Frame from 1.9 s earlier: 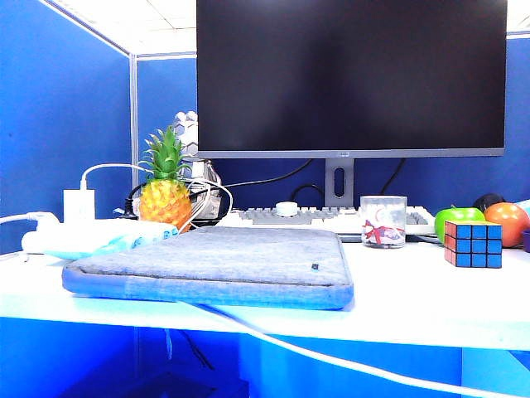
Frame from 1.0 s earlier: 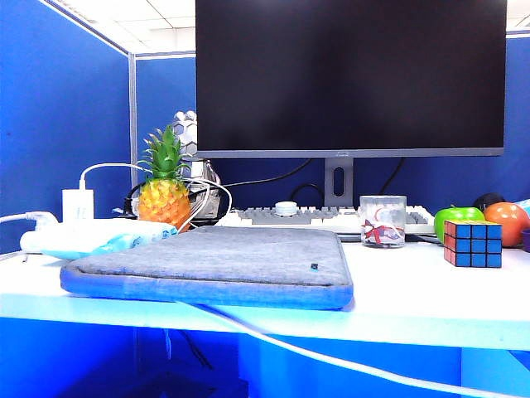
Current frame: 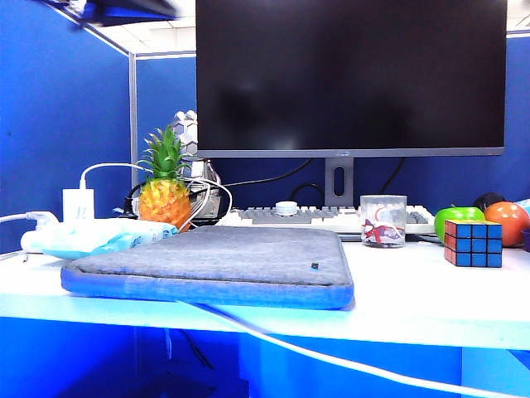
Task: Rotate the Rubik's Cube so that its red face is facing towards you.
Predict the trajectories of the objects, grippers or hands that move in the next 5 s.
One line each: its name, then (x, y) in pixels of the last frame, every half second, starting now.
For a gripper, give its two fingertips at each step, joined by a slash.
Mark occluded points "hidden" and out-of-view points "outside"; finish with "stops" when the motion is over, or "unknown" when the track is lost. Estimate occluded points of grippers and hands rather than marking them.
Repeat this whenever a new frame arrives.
robot's left gripper: (181, 22)/(182, 20) (235, 37)/(236, 35) (314, 107)/(315, 105) (343, 135)/(344, 133) (338, 141)/(339, 140) (369, 154)/(378, 149) (415, 194)/(425, 188) (430, 214)/(439, 209) (446, 215)/(455, 210) (454, 227)/(463, 223) (439, 238)/(447, 233)
robot's right gripper: outside outside outside outside outside (501, 207)/(501, 207) (504, 211)/(504, 211) (511, 221)/(511, 221) (510, 226)/(510, 226) (494, 231)/(494, 231) (445, 230)/(445, 230)

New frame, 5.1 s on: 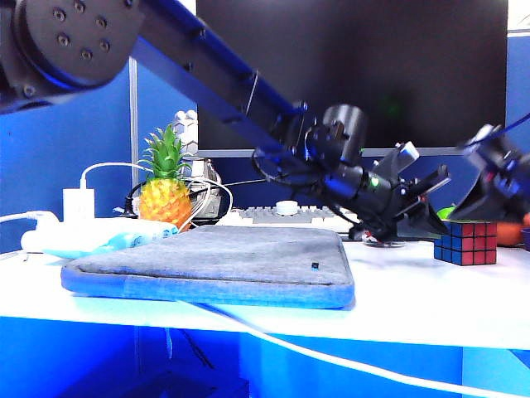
robot's left gripper: (440, 238)/(449, 234) (422, 220)/(431, 217) (426, 220)/(432, 217) (428, 213)/(434, 210) (439, 223)/(445, 221) (435, 223)/(441, 221) (395, 223)/(400, 220) (348, 96)/(349, 95) outside outside outside
robot's right gripper: (449, 220)/(449, 220) (492, 186)/(492, 186) (511, 212)/(511, 212) (499, 218)/(499, 218) (481, 221)/(481, 221) (481, 228)/(481, 228) (496, 191)/(496, 191) (507, 68)/(507, 68) outside outside outside

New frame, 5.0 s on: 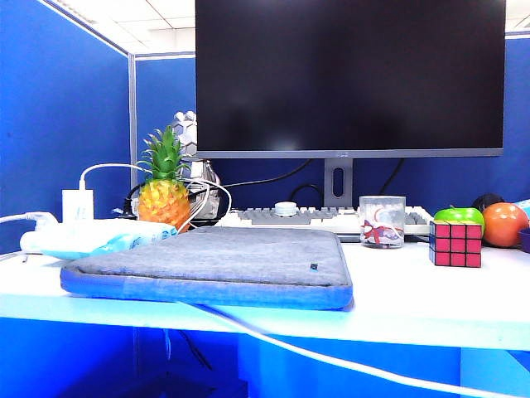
robot's left gripper: outside outside outside outside outside (1, 172)/(2, 172) (14, 160)/(15, 160) (13, 160)/(14, 160) outside stops

